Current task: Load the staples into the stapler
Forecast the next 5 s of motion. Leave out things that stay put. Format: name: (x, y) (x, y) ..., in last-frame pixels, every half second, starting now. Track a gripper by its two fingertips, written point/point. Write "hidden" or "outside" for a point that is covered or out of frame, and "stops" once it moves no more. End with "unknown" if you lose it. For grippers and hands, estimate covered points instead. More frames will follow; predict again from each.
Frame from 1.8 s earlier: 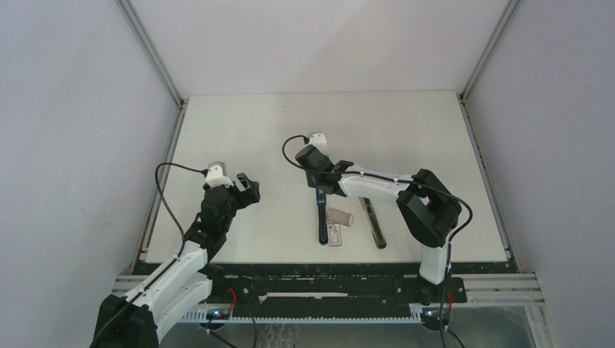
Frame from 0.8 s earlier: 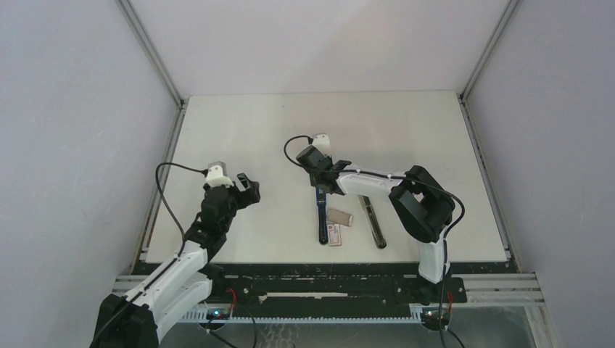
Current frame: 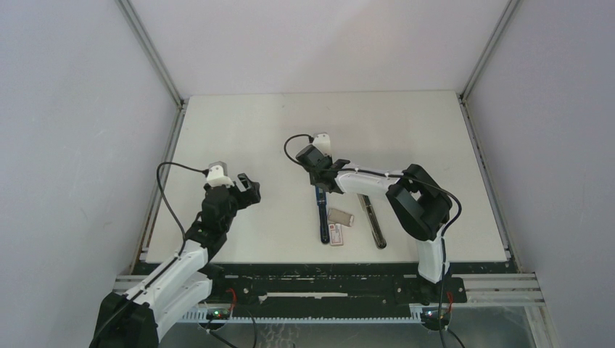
blue stapler: (322, 204) (322, 204) (322, 204) (323, 203) (331, 197) (334, 196) (334, 196) (332, 203) (326, 215) (319, 228) (330, 223)
red and white staple box: (335, 235) (335, 235) (335, 235) (339, 234) (367, 230) (366, 233) stops
cardboard staple tray: (340, 217) (340, 217) hidden hidden hidden (360, 207) (360, 207) (362, 201) stops
robot's left gripper: (235, 189)/(256, 183) (235, 189)/(257, 183) (238, 189)/(260, 184) (241, 187)/(262, 184) (290, 192)/(307, 204) (345, 179)/(353, 201) (351, 190)/(355, 213) (348, 202)/(350, 212) (340, 214)/(341, 218) (337, 215)/(339, 219) (334, 211)/(340, 220)
robot's right gripper: (320, 175)/(322, 174) (315, 176)/(326, 174) (312, 213)/(328, 206) (328, 229)/(343, 221) (353, 206)/(370, 202) (365, 188)/(379, 187) (369, 184)/(382, 183) (370, 184)/(382, 184) (367, 198)/(378, 201) (350, 205)/(363, 210) (347, 203)/(351, 204)

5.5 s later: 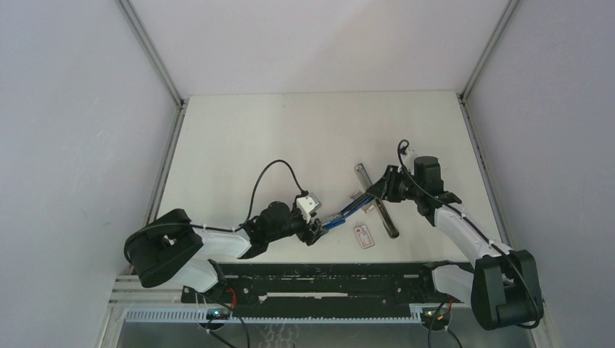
blue stapler: (343, 215) (342, 220) (338, 223) (334, 227) (333, 227) (333, 227) (331, 228) (330, 227) (330, 223) (335, 222) (334, 220)
robot's left gripper: (317, 214)/(328, 229) (311, 224)/(319, 234) (321, 232)/(323, 234) (320, 228)/(325, 236) (316, 217)/(329, 235) (325, 227)/(329, 234) (319, 230)/(323, 236) (324, 223)/(328, 230) (324, 218)/(332, 230) (315, 212)/(329, 228) (325, 234)/(331, 247)
robot's right gripper: (368, 191)/(373, 191) (371, 194)/(376, 194) (360, 195)/(370, 192) (356, 195)/(368, 192) (363, 190)/(377, 188) (359, 202)/(373, 201) (349, 212)/(366, 217) (334, 211)/(347, 217) (334, 210)/(337, 212) (336, 212)/(338, 212) (334, 216)/(334, 213)

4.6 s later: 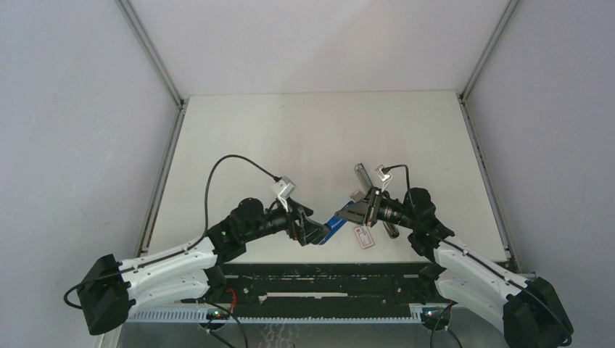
blue stapler: (335, 222) (334, 220) (333, 221) (333, 223) (332, 222) (333, 222) (333, 222) (330, 223) (307, 207) (286, 191) (283, 188)
robot's left gripper: (314, 212)/(328, 227) (326, 236)/(331, 249) (328, 244)/(331, 253) (327, 247)/(329, 255) (319, 225)/(330, 241) (321, 219)/(333, 232) (327, 226)/(330, 230) (319, 230)/(323, 235) (295, 212)/(301, 215) (277, 194)/(283, 195) (266, 174)/(287, 178)
robot's right gripper: (336, 213)/(338, 213) (334, 216)/(334, 213) (333, 218)/(333, 214) (333, 218)/(333, 214) (332, 210)/(335, 208) (335, 209)/(340, 209) (336, 209)/(340, 209) (344, 200)/(357, 201) (354, 201)/(370, 203) (362, 205)/(381, 207) (368, 206)/(389, 208)

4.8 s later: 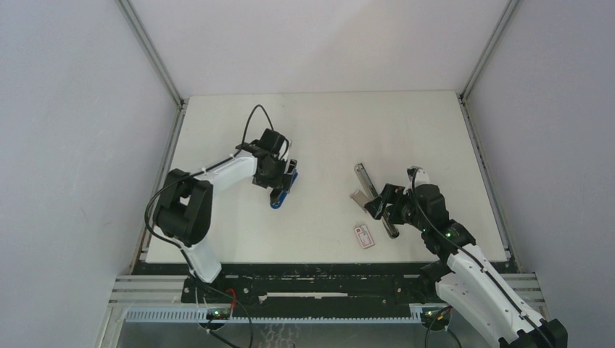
beige and black stapler: (377, 201) (377, 201) (376, 201) (373, 195) (348, 204) (330, 222) (332, 222) (336, 214) (336, 213) (334, 220) (321, 230)
red and white staple box: (363, 236) (363, 236) (363, 236) (363, 236) (363, 236) (363, 236) (371, 226) (382, 213) stops
robot's left gripper: (268, 186)/(288, 191) (255, 163)/(281, 166) (243, 173)/(268, 172) (243, 177)/(268, 176) (244, 177)/(268, 177) (268, 181)/(290, 190) (279, 185)/(300, 196) (306, 200)/(322, 218) (343, 198)/(352, 222) (349, 214)/(351, 222) (335, 224)/(337, 229)
robot's right gripper: (366, 206)/(386, 208) (371, 213)/(391, 214) (377, 213)/(391, 214) (375, 206)/(380, 206) (356, 201)/(360, 199) (334, 234)/(337, 230) (336, 239)/(348, 226) (353, 203)/(371, 197) (366, 200)/(383, 200) (373, 196)/(387, 198) (369, 203)/(380, 209)

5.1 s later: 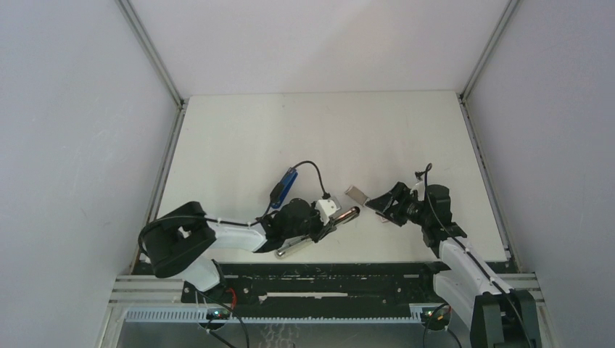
beige and black stapler: (318, 232) (322, 227) (326, 225) (330, 223) (334, 221) (335, 222) (331, 228) stops
robot's left gripper: (334, 222)/(336, 227) (336, 211)/(339, 216) (337, 211)/(341, 216) (335, 207)/(344, 220) (318, 223)/(330, 237) (312, 241)/(315, 245) (318, 238)/(319, 240) (310, 226)/(325, 243) (323, 232)/(327, 237) (318, 233)/(323, 239) (323, 231)/(328, 237)
robot's right gripper: (367, 203)/(376, 210) (358, 199)/(363, 205) (357, 195)/(361, 199) (359, 196)/(360, 196) (364, 192)/(365, 192) (363, 187)/(364, 187) (340, 211)/(347, 205) (355, 196)/(365, 192) (358, 201)/(371, 199) (348, 214)/(364, 223) (336, 214)/(349, 223)

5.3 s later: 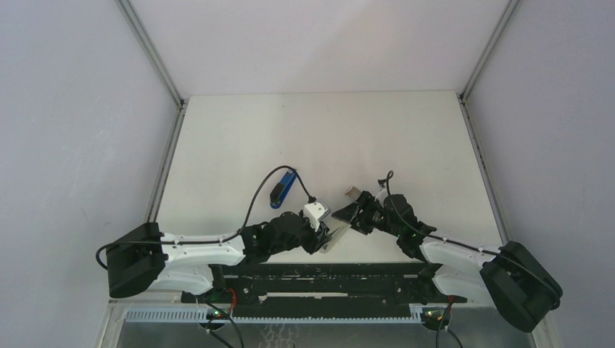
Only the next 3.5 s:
beige and black stapler: (335, 234) (335, 228) (335, 224) (334, 222) (331, 219) (317, 211) (305, 208) (308, 208)
robot's left gripper: (326, 231)/(331, 236) (325, 220)/(341, 238) (321, 216)/(335, 230) (333, 246)/(336, 252) (319, 232)/(331, 245) (249, 181)/(272, 181) (214, 185)/(238, 175) (177, 192)/(198, 175)
robot's right gripper: (332, 215)/(340, 221) (336, 209)/(340, 212) (334, 211)/(336, 209) (334, 213)/(334, 209) (333, 204)/(335, 202) (307, 191)/(313, 191) (305, 189)/(323, 191) (370, 161)/(395, 163)

